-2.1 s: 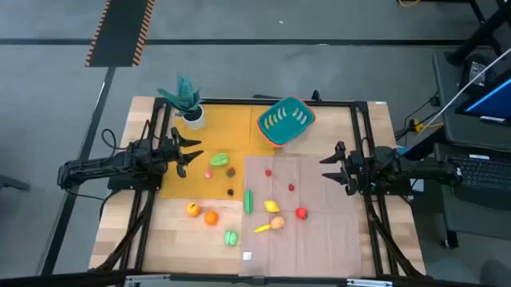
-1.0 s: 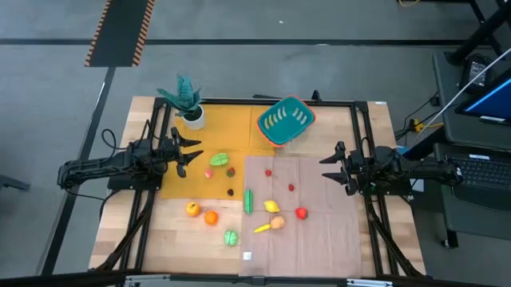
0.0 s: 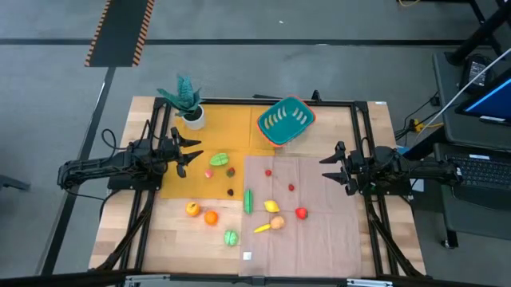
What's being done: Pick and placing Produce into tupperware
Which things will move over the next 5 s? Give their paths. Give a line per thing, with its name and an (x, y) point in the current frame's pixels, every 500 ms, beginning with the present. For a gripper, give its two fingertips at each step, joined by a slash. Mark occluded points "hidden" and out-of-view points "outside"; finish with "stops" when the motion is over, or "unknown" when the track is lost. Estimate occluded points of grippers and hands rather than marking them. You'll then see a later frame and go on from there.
robot's left gripper: (202, 143)/(203, 151) (202, 143)/(204, 151) (202, 143)/(203, 151) (202, 143)/(204, 151) (202, 143)/(204, 151) (202, 143)/(203, 151) (202, 145)/(202, 153) (212, 144)/(212, 153) (222, 153)/(222, 161) (226, 159)/(226, 168) (226, 160)/(226, 168)
robot's right gripper: (323, 174)/(320, 163) (323, 174)/(320, 163) (323, 174)/(320, 163) (323, 174)/(320, 163) (323, 174)/(321, 162) (322, 170)/(320, 158) (323, 162)/(322, 151) (316, 161)/(316, 149) (304, 166)/(304, 153) (297, 172)/(297, 160) (293, 178)/(294, 168)

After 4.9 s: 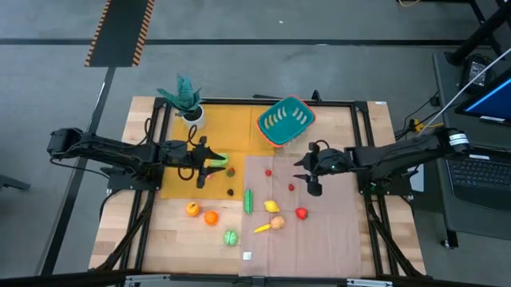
robot's right gripper: (294, 176)/(294, 166) (293, 184)/(294, 175) (293, 192)/(293, 182) (291, 194)/(292, 184) (291, 194)/(291, 184) (291, 192)/(291, 185) (291, 190)/(291, 186) (290, 192)/(291, 185) stops

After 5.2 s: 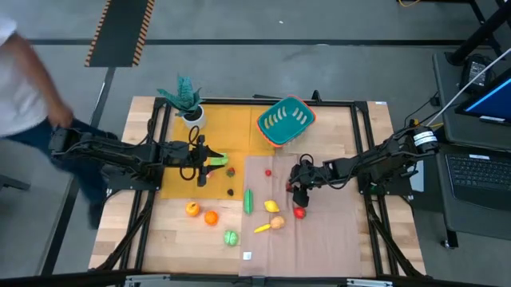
small red raspberry: (289, 187) (289, 187) (289, 187) (290, 186) (291, 183) (292, 170) (293, 153) (292, 147) (295, 140) (298, 129) (295, 120)
robot's left gripper: (224, 157)/(225, 165) (224, 157)/(225, 165) (224, 157)/(225, 165) (224, 157)/(225, 165) (224, 157)/(225, 165) (224, 157)/(225, 165) (224, 157)/(225, 165) (224, 154)/(225, 162) (224, 149)/(225, 157) (223, 145)/(225, 153) (223, 145)/(225, 153)
robot's right gripper: (287, 191)/(290, 182) (286, 191)/(288, 182) (288, 191)/(289, 183) (288, 190)/(289, 184) (290, 189)/(291, 184) (291, 174)/(292, 169) (291, 153)/(293, 149) (290, 150)/(291, 145) (292, 140)/(294, 136) (297, 131)/(300, 127) (293, 122)/(296, 119)

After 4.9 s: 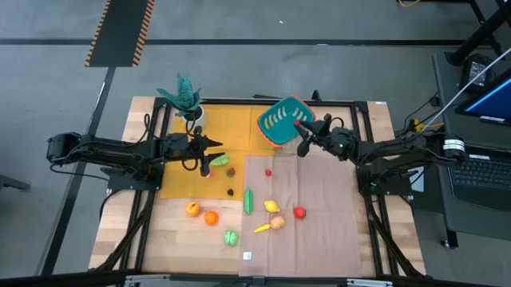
small red raspberry: (297, 123) (289, 110) (285, 107) (284, 109) (284, 112) (284, 117) hidden hidden hidden hidden hidden
robot's right gripper: (294, 124)/(297, 121) (286, 111)/(290, 107) (284, 106)/(287, 103) (286, 109)/(289, 106) (283, 114)/(286, 111) (280, 119)/(282, 116) (279, 121)/(282, 119) (279, 125)/(281, 122) (276, 126)/(280, 121) (275, 120)/(278, 114) (280, 132)/(282, 124)

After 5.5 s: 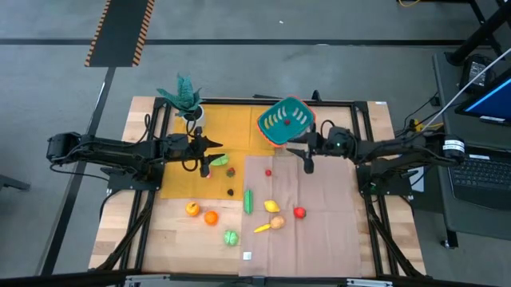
robot's left gripper: (223, 146)/(225, 154) (223, 145)/(225, 157) (222, 145)/(225, 160) (218, 148)/(221, 162) (216, 151)/(219, 165) (216, 152)/(219, 166) stops

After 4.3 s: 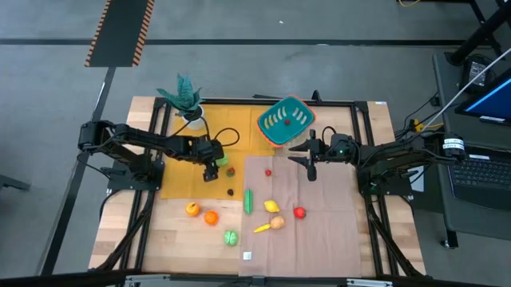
robot's left gripper: (216, 153)/(219, 167) (219, 155)/(221, 168) (219, 154)/(222, 167) (219, 155)/(221, 166) (219, 158)/(220, 164) (219, 158)/(220, 164) (216, 156)/(218, 166) (219, 149)/(221, 161) (220, 153)/(222, 165) (223, 152)/(224, 165) (227, 151)/(229, 164)

